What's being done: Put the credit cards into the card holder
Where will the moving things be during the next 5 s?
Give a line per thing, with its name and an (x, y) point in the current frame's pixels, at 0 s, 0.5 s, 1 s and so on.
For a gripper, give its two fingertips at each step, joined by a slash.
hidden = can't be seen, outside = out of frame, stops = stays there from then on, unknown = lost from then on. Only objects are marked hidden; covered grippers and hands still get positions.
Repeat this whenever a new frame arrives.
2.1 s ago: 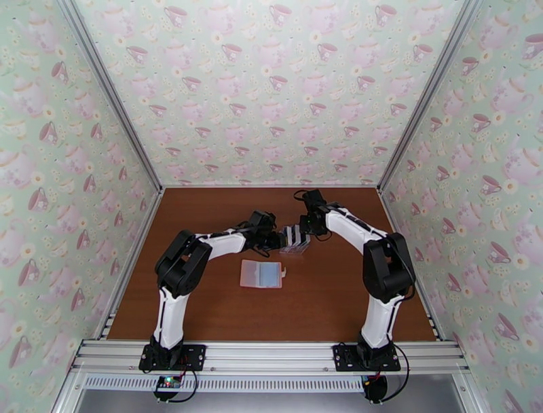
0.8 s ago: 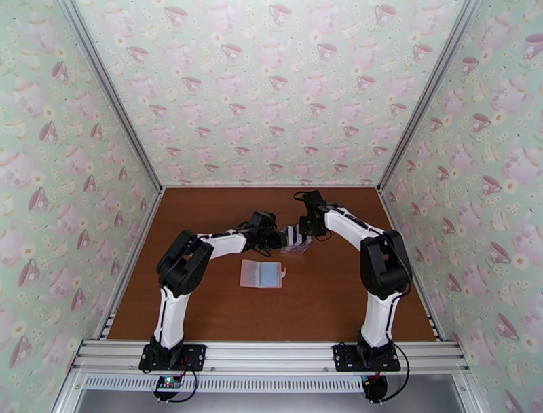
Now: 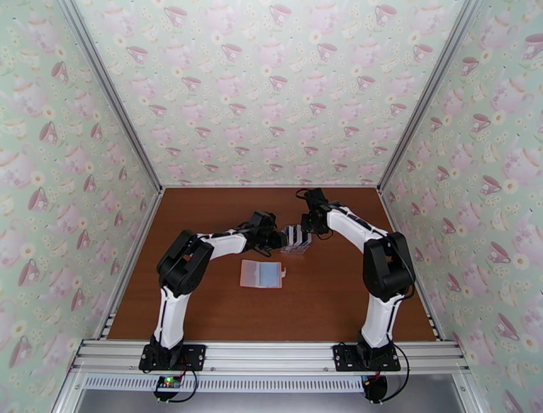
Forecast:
black credit card: (304, 235) (304, 235) (304, 235) (304, 233) (305, 231) (304, 230) (303, 229) (304, 225) (299, 227) (293, 230) (285, 238)
left gripper: (287, 246)/(286, 236) (287, 246)/(286, 236) (287, 246)/(286, 236) (287, 246)/(286, 236) (287, 246)/(286, 236) (287, 246)/(287, 236) (288, 245)/(287, 236) (289, 242)/(288, 232) (285, 244)/(285, 234) (280, 248)/(280, 238) (273, 254)/(273, 245)
right gripper: (303, 232)/(303, 224) (302, 240)/(302, 231) (303, 238)/(303, 231) (304, 236)/(304, 230) (304, 234)/(304, 229) (303, 232)/(303, 227) (302, 231)/(302, 226) (304, 228)/(304, 223) (301, 230)/(301, 225) (297, 235)/(298, 230) (291, 243)/(291, 238)

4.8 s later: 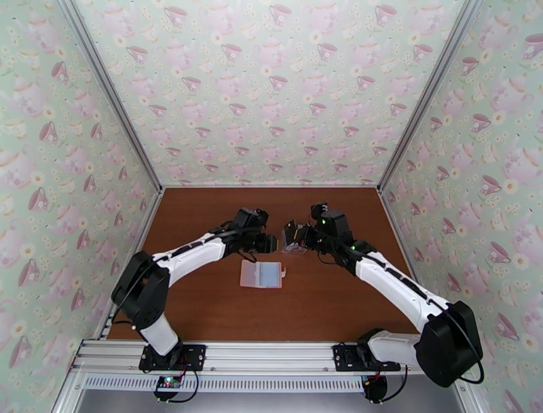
black credit card: (289, 232) (279, 246) (269, 260) (268, 266) (266, 271) stops
left gripper: (277, 250)/(277, 240) (266, 261)/(266, 253) (254, 273)/(254, 265) (252, 274)/(252, 267) (251, 276)/(251, 268) (251, 277)/(251, 270) (252, 278)/(252, 271) stops
right gripper: (294, 237)/(295, 233) (285, 251)/(285, 247) (275, 264)/(276, 261) (274, 269)/(274, 266) (272, 274)/(273, 271) (271, 277)/(272, 274) (271, 277)/(272, 274) stops

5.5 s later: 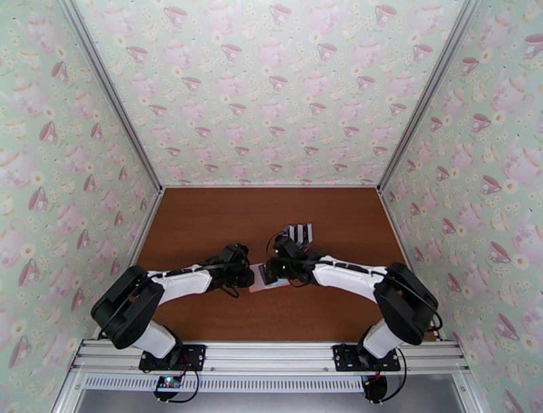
right gripper: (268, 274)/(267, 271) (269, 276)/(268, 272) (268, 277)/(267, 273) (266, 277)/(266, 272) (265, 277)/(264, 271) (264, 276)/(263, 270) (264, 276)/(263, 270) (262, 277)/(261, 270) (260, 279)/(260, 271) stops

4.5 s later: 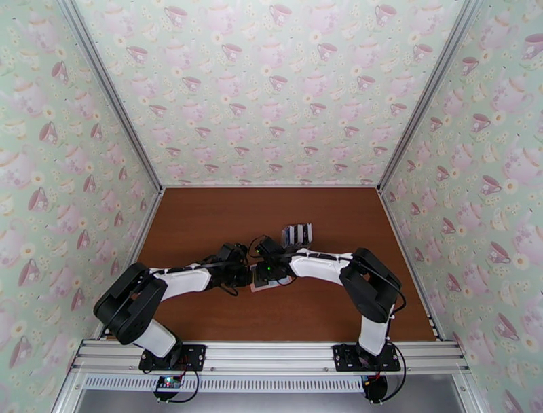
right gripper: (260, 279)/(259, 271) (257, 278)/(257, 270) (255, 277)/(255, 269) (259, 273)/(259, 265) (264, 269)/(264, 261) (263, 269)/(263, 261) (263, 269)/(263, 261) (263, 271)/(263, 264) (261, 272)/(261, 264) stops

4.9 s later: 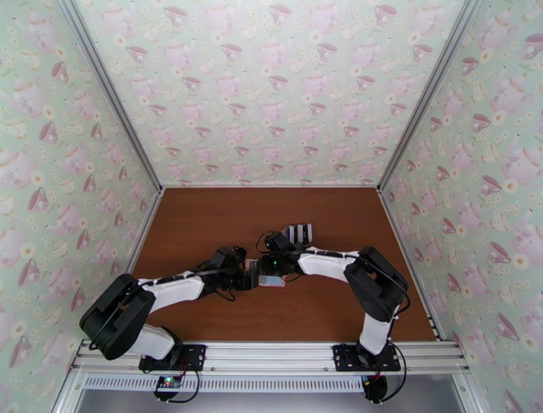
left gripper: (258, 286)/(257, 272) (259, 285)/(258, 271) (258, 285)/(257, 271) (257, 284)/(256, 272) (255, 284)/(254, 274) (256, 284)/(255, 274) (259, 280)/(259, 270) (268, 263)/(268, 252) (275, 254)/(275, 243) (281, 248)/(281, 237) (285, 244)/(285, 234)
right gripper: (259, 273)/(259, 264) (258, 273)/(258, 264) (257, 273)/(257, 264) (256, 271)/(256, 263) (257, 264)/(258, 256) (260, 262)/(262, 254) (264, 260)/(266, 251) (278, 246)/(281, 235) (287, 240)/(288, 229) (292, 236)/(293, 227) (296, 235)/(296, 226)

